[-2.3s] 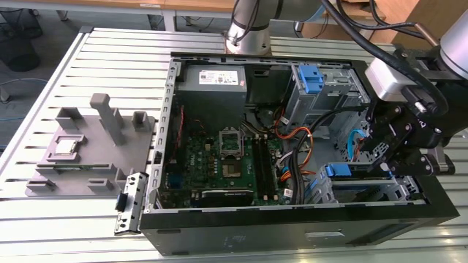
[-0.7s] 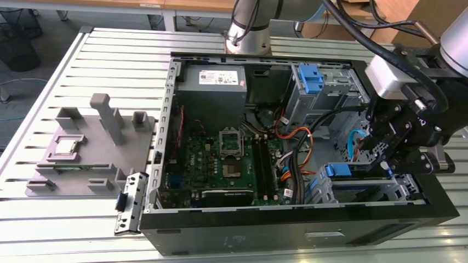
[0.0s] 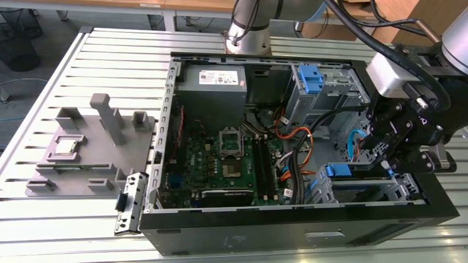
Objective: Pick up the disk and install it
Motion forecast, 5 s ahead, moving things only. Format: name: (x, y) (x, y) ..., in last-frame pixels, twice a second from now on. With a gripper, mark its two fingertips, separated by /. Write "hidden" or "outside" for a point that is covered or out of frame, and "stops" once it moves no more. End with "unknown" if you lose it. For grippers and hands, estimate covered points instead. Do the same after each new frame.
gripper: (365, 148)/(373, 167) (365, 147)/(373, 167) (365, 147)/(373, 166) (364, 146)/(372, 165) (364, 146)/(372, 165) (364, 145)/(372, 164) (363, 145)/(371, 163) (362, 141)/(370, 160) (361, 139)/(368, 157) (359, 135)/(367, 153) (358, 134)/(366, 152)

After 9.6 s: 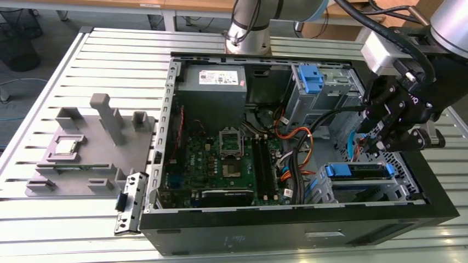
gripper: (361, 132)/(369, 149) (361, 132)/(369, 149) (363, 132)/(371, 150) (366, 133)/(374, 150) (365, 135)/(373, 153) (365, 139)/(373, 156) (365, 141)/(373, 158) (366, 144)/(375, 161) (366, 146)/(375, 163) stops

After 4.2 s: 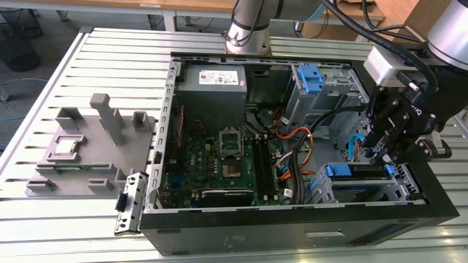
gripper: (366, 146)/(375, 163) (366, 148)/(375, 165) (366, 148)/(375, 165) (366, 148)/(375, 165) (366, 149)/(375, 165) (367, 151)/(374, 163) (368, 153)/(372, 161) stops

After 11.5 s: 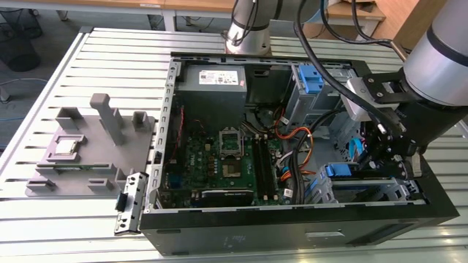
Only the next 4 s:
gripper: (363, 163)/(364, 166) (362, 163)/(364, 167) (362, 163)/(364, 167) (362, 163)/(364, 168) (362, 161)/(365, 168) (367, 155)/(371, 163) (370, 152)/(374, 160) (366, 153)/(370, 161) (358, 153)/(361, 161)

